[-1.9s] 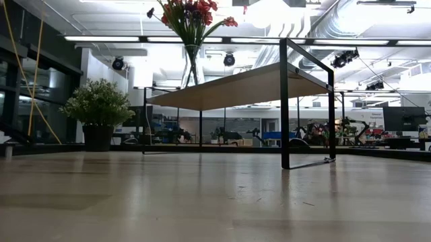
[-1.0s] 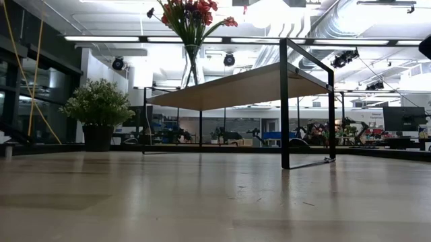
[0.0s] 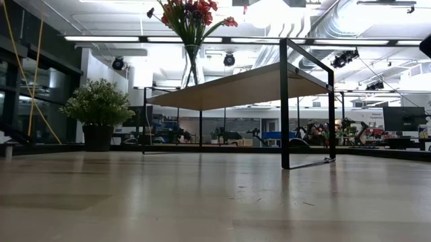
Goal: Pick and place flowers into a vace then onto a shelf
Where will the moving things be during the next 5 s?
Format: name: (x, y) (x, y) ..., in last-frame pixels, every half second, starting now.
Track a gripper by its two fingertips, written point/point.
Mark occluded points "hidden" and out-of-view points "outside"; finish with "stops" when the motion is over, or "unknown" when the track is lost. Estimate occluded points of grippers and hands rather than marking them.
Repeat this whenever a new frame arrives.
clear glass vase with long-stemmed flowers: hidden hidden hidden (303, 4) (279, 11) (256, 17) (264, 39) (267, 40) stops
right gripper: outside outside outside outside outside (249, 3)/(246, 0) (251, 25)/(246, 15) (255, 38)/(245, 31) (254, 41)/(246, 32) (253, 44)/(246, 33) (253, 45)/(246, 33)

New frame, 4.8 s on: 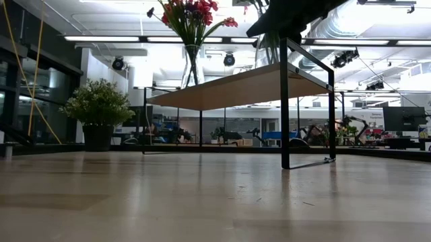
right gripper: (253, 45)/(246, 34) (253, 45)/(246, 32) (256, 45)/(248, 30) (268, 39)/(262, 23) (279, 27)/(277, 9) outside outside outside outside outside outside

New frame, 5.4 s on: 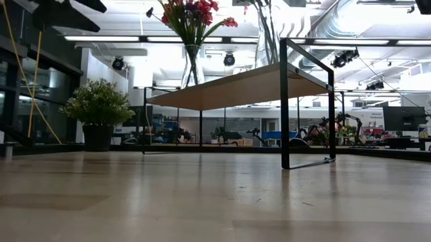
left gripper: (99, 30)/(106, 10) (101, 40)/(106, 18) (108, 42)/(110, 14) (113, 35)/(110, 7) (130, 39)/(129, 13) (132, 45)/(130, 21) (123, 45)/(118, 21) (115, 44)/(107, 22) (113, 46)/(105, 25) (113, 49)/(106, 29) (114, 51)/(106, 32)

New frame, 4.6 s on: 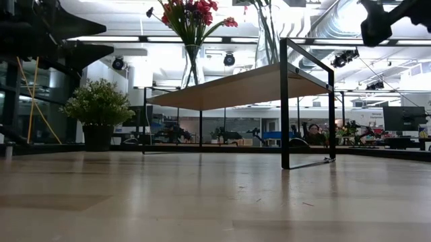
left gripper: (113, 49)/(106, 29) (114, 52)/(106, 32) (114, 54)/(108, 37) (113, 62)/(111, 49) (112, 69)/(114, 58) (112, 70)/(114, 60) (112, 73)/(115, 65) (114, 73)/(113, 63) (115, 73)/(110, 59) (116, 80)/(111, 67) (116, 79)/(112, 63)
right gripper: (358, 0)/(409, 0) (358, 1)/(408, 0) (354, 11)/(400, 1) (345, 33)/(383, 13) (336, 50)/(365, 24) (331, 60)/(345, 41) (330, 70)/(339, 52) stops

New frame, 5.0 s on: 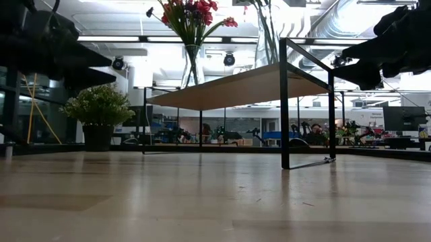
left gripper: (116, 79)/(112, 63) (116, 79)/(111, 66) (116, 79)/(110, 69) (115, 80)/(110, 70) (115, 74)/(109, 63) (114, 66)/(108, 52) stops

